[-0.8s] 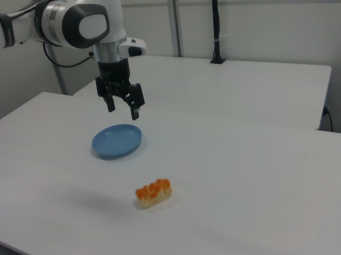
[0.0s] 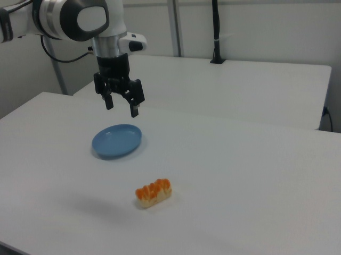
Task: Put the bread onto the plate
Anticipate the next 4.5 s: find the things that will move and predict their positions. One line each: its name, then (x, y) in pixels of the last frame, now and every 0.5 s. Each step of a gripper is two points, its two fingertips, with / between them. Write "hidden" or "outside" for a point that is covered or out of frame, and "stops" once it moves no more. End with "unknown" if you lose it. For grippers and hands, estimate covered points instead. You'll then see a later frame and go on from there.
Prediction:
orange-topped bread roll: (153, 193) (153, 193) (153, 193) (153, 193) (153, 189) (137, 166) (112, 134) (110, 131) (116, 138) (120, 141)
gripper: (134, 116)/(112, 109) (140, 132)/(119, 124) (149, 169)/(133, 159) (160, 193)/(146, 182) (165, 197)/(159, 192) (131, 181)/(127, 179) (111, 134)/(105, 129) (117, 135)/(112, 130) (124, 139)/(115, 130) (125, 118)/(111, 112)

